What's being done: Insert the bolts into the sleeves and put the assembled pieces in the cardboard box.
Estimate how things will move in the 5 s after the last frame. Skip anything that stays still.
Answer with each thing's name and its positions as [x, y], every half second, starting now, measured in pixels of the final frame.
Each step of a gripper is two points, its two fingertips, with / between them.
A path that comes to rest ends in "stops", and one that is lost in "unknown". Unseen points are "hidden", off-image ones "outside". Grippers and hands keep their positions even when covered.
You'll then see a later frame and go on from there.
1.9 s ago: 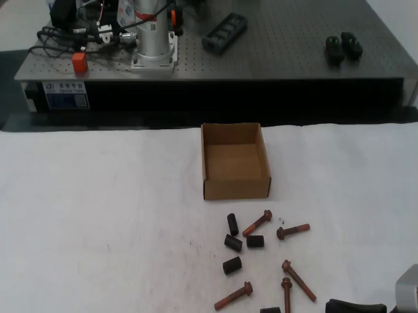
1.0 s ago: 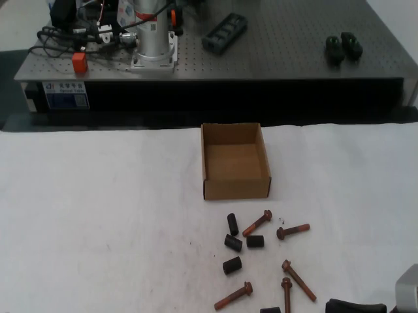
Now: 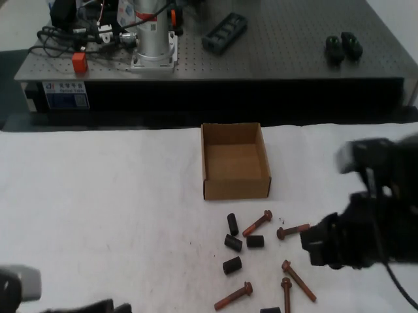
rusty bolt: [299, 280] [299, 280] [302, 278] [314, 255] [335, 229] [347, 218] [317, 189] [255, 120] [241, 111] [238, 122] [227, 138]
black sleeve: [232, 265] [232, 265] [232, 265] [232, 265] [230, 265] [227, 263] [224, 226] [230, 182] [231, 163] [230, 151] [229, 133]
left gripper: [127, 308]/[108, 303] [165, 267]/[146, 256] [186, 256]/[166, 244] [215, 261]/[194, 250] [233, 273]/[216, 260] [234, 276]/[225, 263] [230, 235]/[222, 227] [238, 190]/[228, 182] [240, 170]/[229, 163] [239, 158]/[228, 153] [236, 138]/[225, 134]
right gripper: [303, 243]/[315, 231] [287, 267]/[312, 262] [293, 272]/[307, 267] [306, 252]/[316, 246] [327, 225]/[337, 220] [341, 214]/[350, 208] [310, 182]/[319, 175] [251, 111]/[259, 104] [237, 102]/[246, 95] [240, 112]/[248, 104] [253, 124]/[257, 113]

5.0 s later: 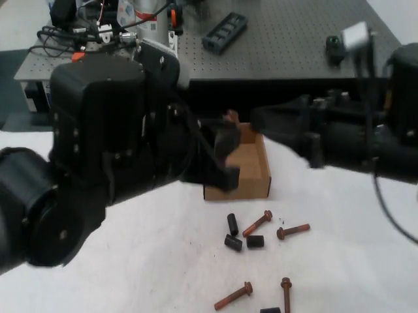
rusty bolt: [227, 138] [234, 143] [253, 158] [257, 168] stops
rusty bolt: [293, 231] [293, 231] [293, 231] [293, 231] [293, 231] [292, 231] [296, 233] [323, 225] [345, 219] [344, 219] [338, 213]
black sleeve: [229, 133] [235, 135] [253, 151] [257, 165] stops
left gripper: [236, 138]/[225, 134] [239, 139]/[231, 137] [257, 155]/[248, 154] [264, 151]/[244, 158] [221, 87]/[205, 89] [188, 87]/[170, 91] [198, 137]/[181, 137] [227, 186]/[212, 182] [249, 223]/[235, 215] [241, 226]/[226, 221] [238, 226]/[226, 223]
right gripper: [253, 124]/[257, 113] [339, 196]/[345, 186] [345, 206]/[351, 196] [310, 211]/[329, 208] [295, 234]/[307, 220] [293, 240]/[300, 228] [293, 237]/[301, 227] [319, 226]/[327, 218] [340, 217]/[348, 210] [338, 217]/[347, 210] [332, 211]/[341, 204]

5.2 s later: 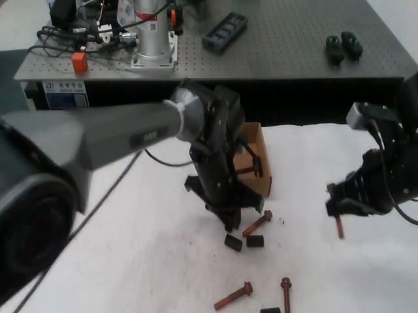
rusty bolt: [336, 211] [276, 118] [252, 115] [251, 130] [250, 143] [248, 147] [246, 151] [246, 156] [244, 164] stops
rusty bolt: [287, 299] [287, 299] [287, 299] [287, 299] [287, 299] [287, 299] [287, 299] [287, 299] [287, 299] [290, 298] [316, 294]
black sleeve: [230, 222] [241, 201] [244, 178] [244, 183] [242, 181] [243, 167] [244, 154] [245, 150] [243, 160] stops
left gripper: [236, 226]/[226, 224] [246, 202]/[239, 195] [250, 181]/[244, 173] [249, 186]/[242, 179] [248, 183]/[242, 176] [248, 170]/[241, 166] [249, 158]/[241, 156] [251, 150]/[240, 151] [249, 135]/[229, 139] [218, 106]/[201, 107] [222, 194]/[204, 189]
right gripper: [330, 209]/[339, 202] [270, 116]/[279, 108] [246, 112]/[255, 104] [246, 127]/[255, 119] [244, 144]/[251, 134] [282, 172]/[288, 162] [320, 199]/[325, 189] [338, 228]/[344, 221] [301, 278]/[317, 281] [283, 300]/[296, 297] [311, 292]/[320, 290]

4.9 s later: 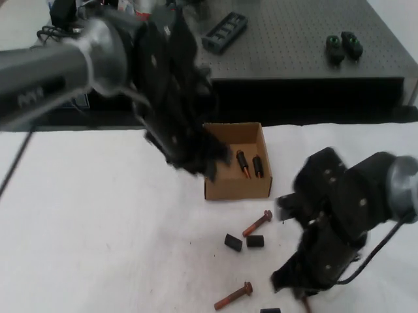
rusty bolt: [303, 295] [369, 293] [389, 305] [367, 263] [331, 191] [295, 119] [293, 123] [294, 122] [294, 123] [284, 132] [249, 133]
black sleeve: [270, 312] [270, 312] hidden hidden hidden [283, 185] [280, 179] [280, 177] [283, 179] [279, 163] [249, 123]
left gripper: [210, 173]/[193, 170] [266, 276]/[251, 265] [272, 312]/[267, 305] [275, 287]/[270, 283] [283, 245]/[275, 238] [291, 202]/[281, 194] [288, 196]/[278, 188] [288, 193]/[278, 185] [292, 195]/[282, 188] [287, 178]/[277, 170] [256, 132]/[246, 128]
right gripper: [298, 293]/[307, 291] [364, 286]/[373, 283] [383, 299]/[393, 296] [362, 256]/[372, 252] [326, 182]/[335, 176] [289, 108]/[298, 100] [288, 112]/[297, 103] [288, 111]/[297, 102] [288, 112]/[297, 103] [291, 126]/[299, 117] [317, 164]/[323, 153]

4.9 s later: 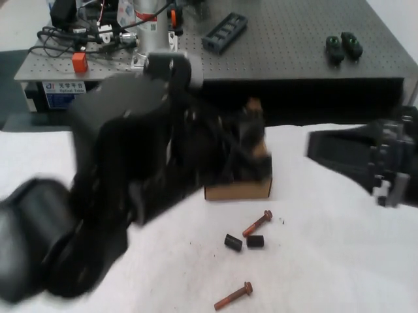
rusty bolt: [251, 132] [238, 134] [234, 159] [224, 172] [218, 175] [217, 175] [216, 176] hidden hidden hidden [216, 176]
rusty bolt: [234, 296] [234, 296] [234, 296] [234, 296] [234, 296] [234, 296] [234, 296] [233, 295] [232, 277] [235, 202] [238, 128]
black sleeve: [252, 122] [238, 125] [234, 156] [224, 172] [217, 174] [216, 175] [216, 175] hidden hidden hidden [216, 175]
black sleeve: [255, 241] [255, 241] [255, 241] [255, 241] [258, 239] [264, 235] [268, 231] [341, 229] [335, 225] [286, 214] [238, 203]
left gripper: [260, 132]/[249, 127] [242, 132]/[233, 131] [242, 147]/[227, 147] [223, 103]/[204, 103] [210, 114]/[192, 112] [212, 188]/[193, 185] [226, 261]/[208, 255] [251, 297]/[236, 285] [239, 285]/[230, 274] [241, 201]/[233, 192] [244, 118]/[236, 110]
right gripper: [308, 150]/[314, 138] [353, 222]/[357, 212] [341, 244]/[351, 232] [290, 240]/[305, 231] [262, 233]/[277, 226] [267, 235]/[277, 227] [288, 236]/[296, 227] [346, 240]/[353, 229] [339, 237]/[346, 227] [286, 229]/[293, 219] [233, 220]/[240, 211]

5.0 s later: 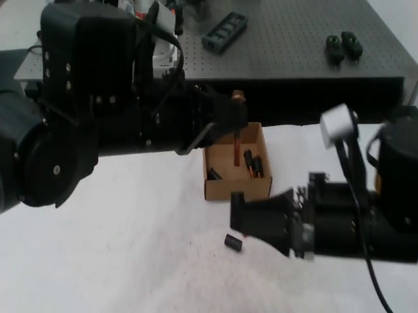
rusty bolt: [238, 128] [238, 123] [239, 130] [272, 137] [251, 144] [244, 163] [242, 164] [242, 164] hidden hidden [242, 164]
rusty bolt: [258, 223] [258, 223] [258, 223] [258, 223] [258, 223] [258, 223] [258, 223] [257, 220] [250, 204] [243, 189] [134, 189]
black sleeve: [238, 203] [237, 172] [238, 161] [274, 124] [250, 135] [242, 158] [241, 159] [241, 159] hidden hidden [241, 159]
left gripper: [244, 118]/[236, 110] [244, 113]/[237, 104] [246, 120]/[238, 112] [253, 121]/[242, 110] [229, 149]/[220, 139] [226, 173]/[215, 164] [241, 190]/[225, 185] [276, 203]/[265, 194] [263, 194]/[252, 188] [250, 184]/[240, 181] [142, 182]/[133, 177]
right gripper: [233, 220]/[240, 211] [231, 187]/[238, 179] [231, 177]/[239, 169] [265, 138]/[275, 132] [243, 140]/[254, 137] [248, 143]/[260, 141] [305, 83]/[320, 82] [383, 124]/[396, 121] [363, 142]/[378, 138] [344, 159]/[360, 156] [252, 247]/[270, 241]

